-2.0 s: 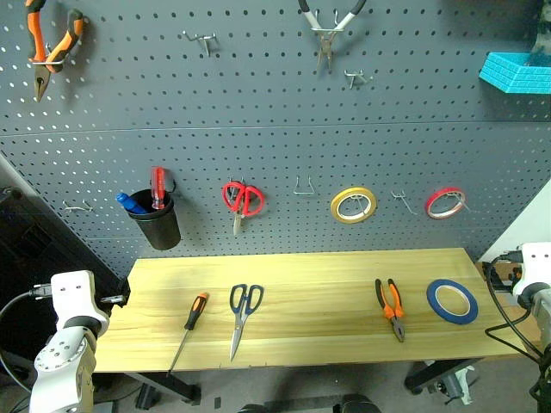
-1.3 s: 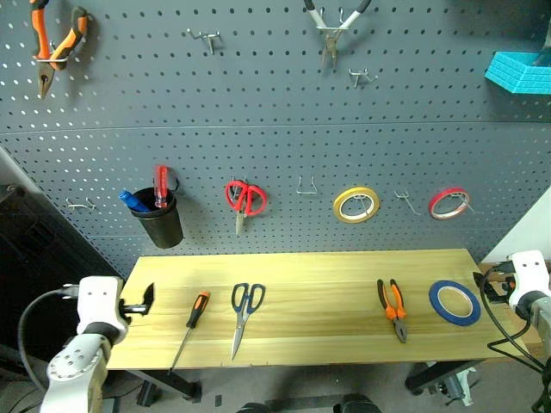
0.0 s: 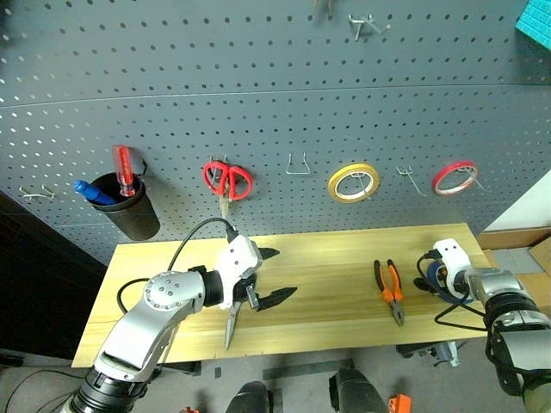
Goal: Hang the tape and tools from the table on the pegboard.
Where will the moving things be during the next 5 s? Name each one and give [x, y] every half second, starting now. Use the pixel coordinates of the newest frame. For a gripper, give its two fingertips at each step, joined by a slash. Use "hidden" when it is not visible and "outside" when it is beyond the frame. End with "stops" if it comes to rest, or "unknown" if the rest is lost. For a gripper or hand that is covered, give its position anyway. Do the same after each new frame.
blue tape roll: [451, 282] [454, 272] [448, 239] [426, 186] [402, 191] [400, 190] [401, 190] [398, 190] [399, 189] [403, 190] [405, 189]
orange and black pliers: [391, 292] [389, 291] [387, 289] [389, 290] [389, 290] [386, 289] [386, 289] [381, 277] [362, 264] [313, 168] [275, 120]
left gripper: [280, 252]/[298, 287] [286, 249]/[305, 285] [290, 237]/[311, 272] [279, 219]/[305, 250] [262, 227]/[288, 254] [252, 246]/[271, 277] [253, 247]/[273, 278] [253, 269]/[271, 302] [227, 262]/[254, 285] [195, 231]/[230, 248] [179, 228]/[216, 241]
right gripper: [444, 267]/[413, 281] [442, 266]/[422, 275] [429, 245]/[417, 252] [416, 202]/[393, 208] [440, 235]/[376, 239] [416, 261]/[377, 265] [393, 283]/[370, 291] [387, 274]/[372, 280] [367, 256]/[349, 263] [325, 155]/[293, 173] [288, 107]/[253, 126]

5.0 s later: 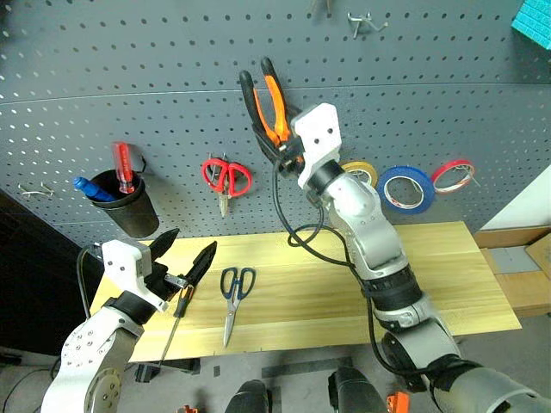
orange and black pliers: [275, 120] [278, 119] [289, 133] [301, 148] stops
blue-handled scissors: [233, 303] [233, 303] [234, 303] [234, 302] [233, 301] [233, 300] [231, 294] [224, 278] [222, 226] [214, 202] [220, 194]
left gripper: [179, 228]/[216, 241] [184, 217]/[222, 229] [188, 227]/[224, 238] [192, 249]/[226, 258] [205, 286]/[239, 291] [216, 306]/[244, 309] [220, 297]/[235, 298] [215, 285]/[223, 286] [206, 233]/[214, 236] [199, 211]/[209, 215] [195, 225]/[213, 229]
right gripper: [288, 107]/[253, 126] [290, 104]/[258, 123] [303, 135]/[274, 157] [319, 179]/[291, 205] [320, 237]/[306, 271] [318, 259]/[308, 296] [320, 262]/[311, 299] [323, 265]/[314, 303] [320, 256]/[310, 295] [319, 250]/[309, 289] [316, 249]/[306, 288]

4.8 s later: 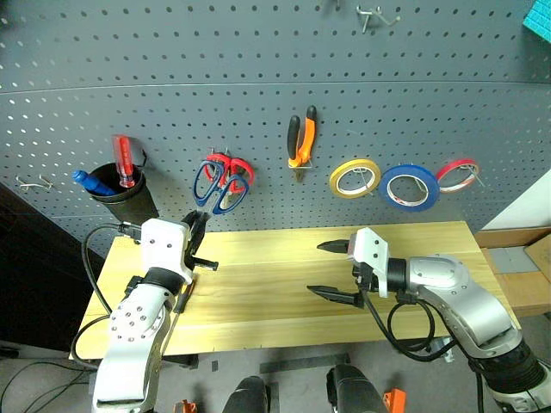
blue-handled scissors: [213, 200] [230, 183] [231, 188] [230, 188] [225, 186] stops
black and orange screwdriver: [177, 316] [176, 317] [178, 315] [177, 315] [175, 315] [175, 316] [175, 318] [173, 320] [172, 319] [171, 318] [163, 313]
left gripper: [199, 211]/[208, 213] [189, 247]/[222, 252] [165, 271]/[200, 275] [158, 285]/[186, 289] [161, 290]/[178, 293] [162, 286]/[187, 289] [163, 282]/[196, 285] [151, 283]/[187, 286] [142, 301]/[176, 306] [152, 302]/[171, 302] [150, 294]/[163, 293]
right gripper: [317, 247]/[307, 286] [316, 251]/[306, 291] [291, 257]/[282, 298] [278, 255]/[269, 297] [276, 250]/[268, 293] [281, 251]/[272, 293] [286, 251]/[277, 293] stops

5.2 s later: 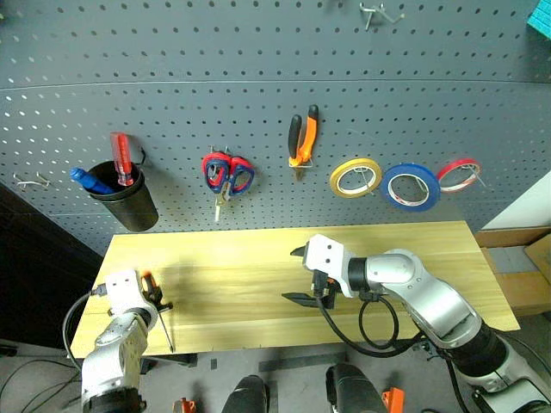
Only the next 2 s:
black and orange screwdriver: [158, 311] [125, 230] [76, 154] [75, 146] [106, 178]
left gripper: [146, 289]/[159, 287] [107, 207]/[127, 205] [49, 129]/[76, 126] [34, 118]/[73, 114] [30, 141]/[100, 138]
right gripper: [289, 254]/[282, 294] [289, 236]/[279, 278] [287, 219]/[278, 264] [285, 212]/[276, 258] [287, 213]/[276, 258]

